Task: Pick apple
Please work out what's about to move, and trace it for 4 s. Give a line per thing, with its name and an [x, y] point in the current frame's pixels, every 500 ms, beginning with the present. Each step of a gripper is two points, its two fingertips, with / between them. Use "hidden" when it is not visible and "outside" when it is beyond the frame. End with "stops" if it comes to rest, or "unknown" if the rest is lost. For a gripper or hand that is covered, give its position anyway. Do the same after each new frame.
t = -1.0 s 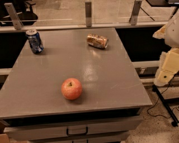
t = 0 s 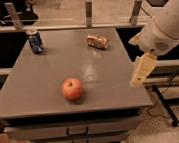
red apple: [72, 89] [72, 89] [72, 89] [72, 89] [71, 89] [71, 88] [70, 88] [70, 88] [74, 77]
robot gripper: [133, 85]/[129, 42] [113, 87]/[110, 46] [103, 91]/[100, 51] [88, 99]/[86, 59] [77, 101]/[75, 67] [68, 100]/[66, 75] [63, 98]/[63, 80] [63, 98]/[63, 80] [67, 85]/[66, 69]

